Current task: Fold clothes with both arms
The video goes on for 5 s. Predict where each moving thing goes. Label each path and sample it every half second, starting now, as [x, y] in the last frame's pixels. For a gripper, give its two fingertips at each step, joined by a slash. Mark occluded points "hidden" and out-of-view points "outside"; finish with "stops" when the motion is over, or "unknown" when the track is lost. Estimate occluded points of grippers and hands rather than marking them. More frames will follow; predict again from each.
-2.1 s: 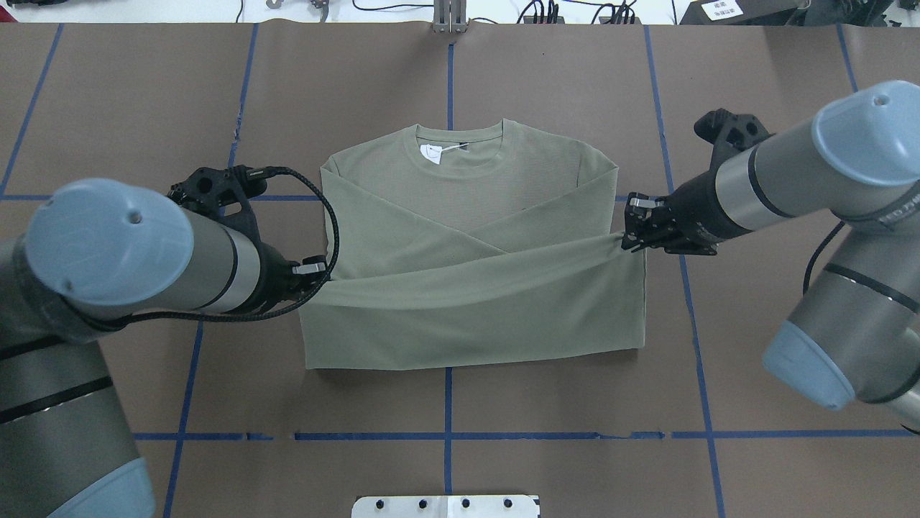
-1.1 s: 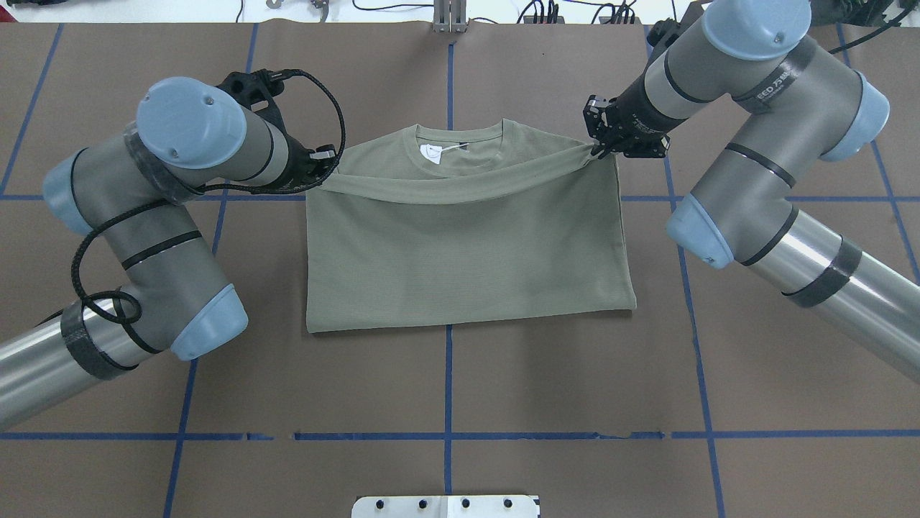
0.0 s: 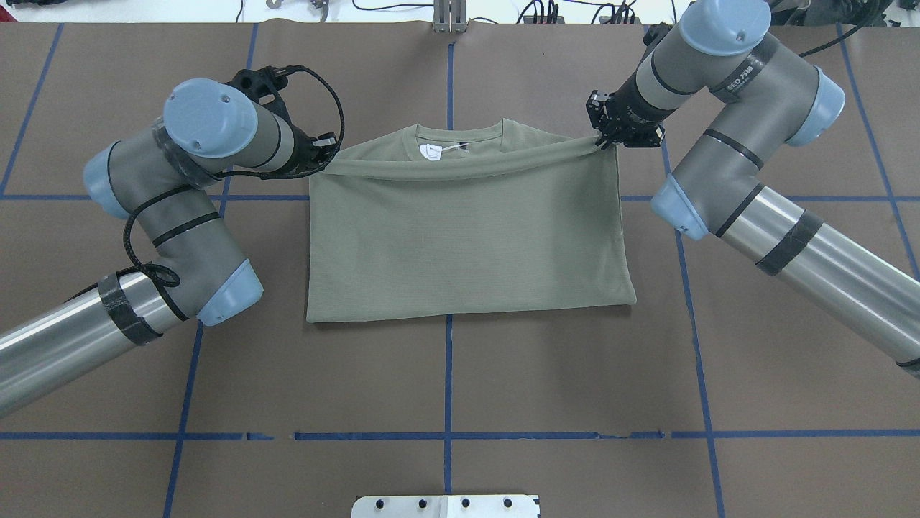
robot's left gripper: [318, 166]/[320, 165] [323, 158]/[326, 157] [320, 147]/[322, 146] [321, 140]/[323, 139] [321, 138]/[323, 137] [325, 137]/[328, 136] [312, 142]/[343, 131] [306, 142]/[353, 123] stops
robot's right gripper: [599, 143]/[601, 144] [593, 138]/[595, 139] [595, 139]/[598, 140] [593, 130]/[596, 131] [593, 128]/[595, 130] [589, 126]/[591, 128] [580, 120]/[607, 136] [584, 149]/[628, 173] [602, 234]/[649, 254] [600, 271]/[647, 288] [603, 279]/[637, 290]

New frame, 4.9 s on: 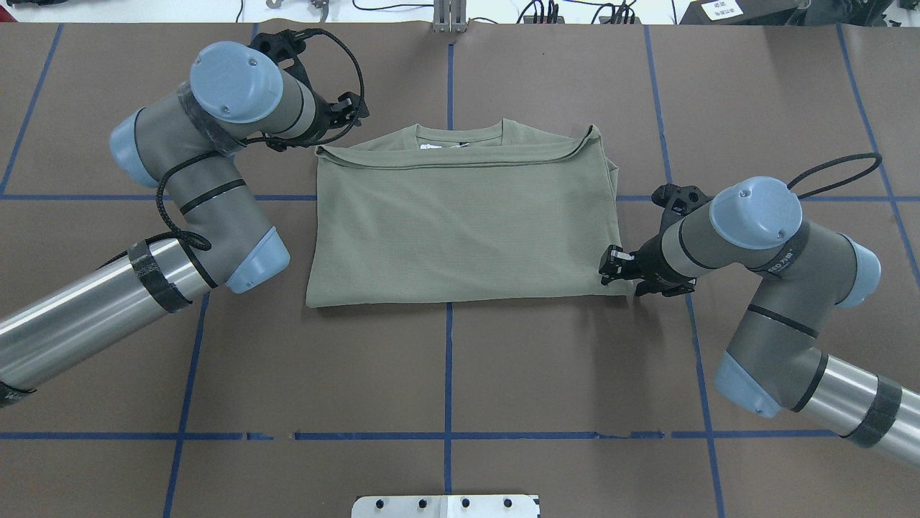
olive green shirt: [469, 219] [470, 221] [501, 248] [562, 300] [601, 354] stops
robot's left gripper: [309, 140]/[356, 121] [307, 141]/[355, 122] [306, 140]/[354, 122] [305, 131]/[353, 112] [303, 135]/[351, 116] [338, 181]/[388, 163] [392, 317]/[441, 293] [403, 377]/[450, 349] [404, 373]/[450, 344] [412, 368]/[450, 345] [433, 356]/[436, 354]
robot's right gripper: [601, 277]/[641, 290] [616, 288]/[617, 289] [664, 331]/[666, 332] [722, 460]/[724, 460] outside [660, 401]/[716, 414] [644, 260]/[695, 282] [640, 237]/[690, 259] stops

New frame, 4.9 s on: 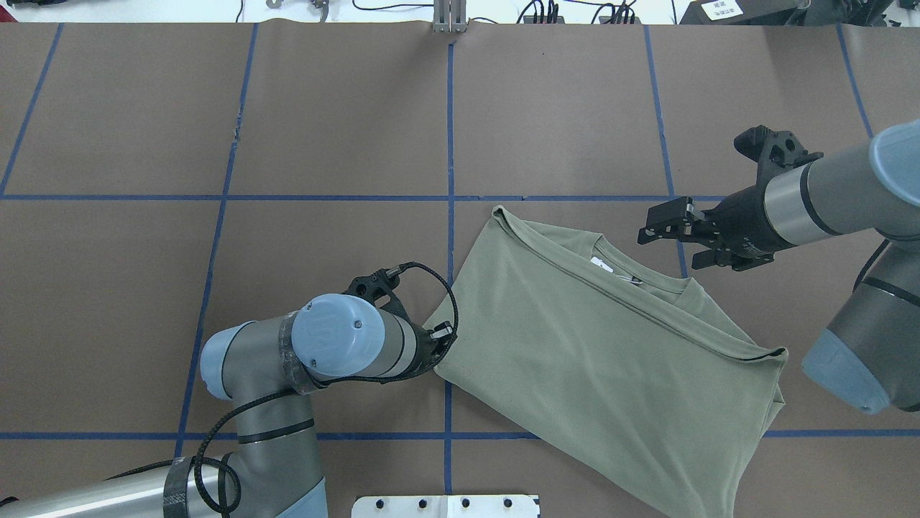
olive green shirt: [605, 360] [601, 355] [574, 336] [530, 307] [493, 273] [483, 254] [477, 242] stops
robot's left gripper: [431, 358]/[438, 354] [422, 315]/[423, 315] [391, 254]/[392, 253] [367, 209]/[368, 208] [367, 159]/[368, 159] [382, 120]/[383, 120] [399, 104]/[400, 103] [372, 100]/[411, 90] [342, 118]/[388, 108] [311, 141]/[362, 132] [298, 155]/[350, 146]
robot's right gripper: [640, 239]/[690, 261] [640, 239]/[690, 261] [639, 239]/[688, 261] [631, 237]/[681, 259] [626, 238]/[676, 259] [625, 238]/[674, 259] [624, 237]/[674, 259] [623, 237]/[673, 257] [609, 246]/[660, 255] [554, 257]/[609, 255] [520, 291]/[573, 282]

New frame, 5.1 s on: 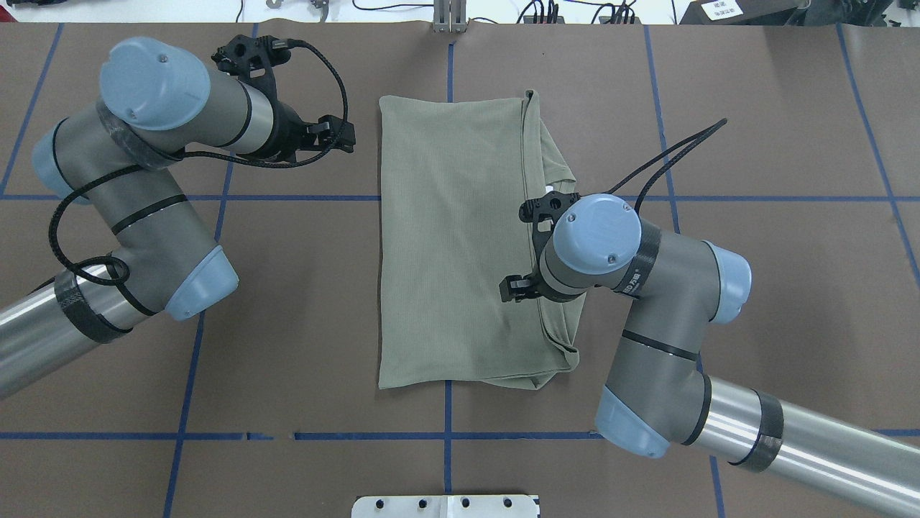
robot's left gripper: [298, 155]/[350, 146] [298, 156]/[350, 146] [298, 157]/[350, 147] [299, 157]/[351, 148] [303, 157]/[355, 147] [308, 155]/[360, 144] [313, 152]/[365, 140] [314, 149]/[367, 138] stops
robot's right gripper: [519, 297]/[572, 288] [532, 324]/[583, 309] [543, 333]/[593, 317] [550, 338]/[601, 322] [566, 333]/[617, 315] [591, 328]/[642, 310] [577, 288]/[630, 272] [531, 245]/[582, 230] [526, 221]/[574, 206] [534, 217]/[582, 202] [536, 221]/[582, 206]

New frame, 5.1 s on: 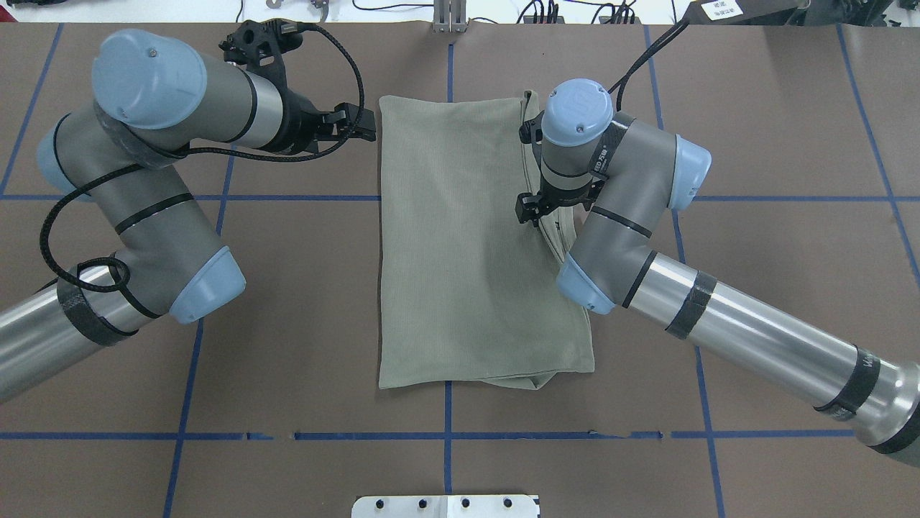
robot's left gripper: [320, 144]/[372, 134] [320, 144]/[373, 133] [324, 143]/[376, 132] [324, 143]/[377, 132] [342, 188]/[394, 175] [377, 296]/[426, 272] [379, 361]/[428, 333] [371, 378]/[421, 351] [373, 382]/[420, 357] [375, 383]/[416, 360] [382, 380]/[413, 364]
robot's right gripper: [536, 222]/[583, 207] [544, 216]/[590, 202] [565, 217]/[612, 203] [565, 204]/[612, 191] [561, 200]/[610, 186] [586, 236]/[639, 225] [586, 258]/[640, 249] stops

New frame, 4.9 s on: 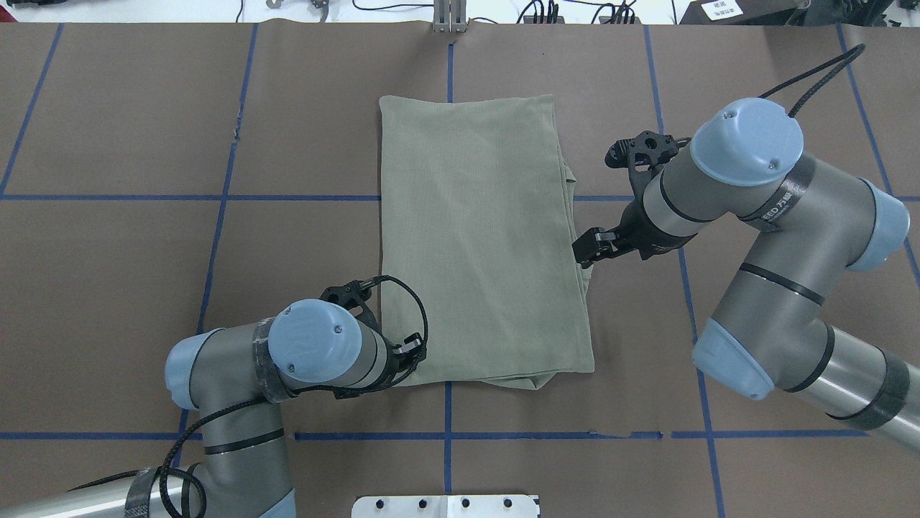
robot's left gripper: [381, 380]/[413, 363] [396, 373]/[404, 369] [404, 370]/[406, 369] stops
robot's right gripper: [584, 263]/[638, 254] [584, 263]/[638, 254] [580, 274]/[635, 269] [554, 324]/[612, 334] [530, 368]/[586, 389] [532, 362]/[586, 384] [526, 353]/[578, 375] [532, 356]/[584, 378] [533, 359]/[585, 381] [540, 364]/[574, 378] [552, 371]/[554, 371]

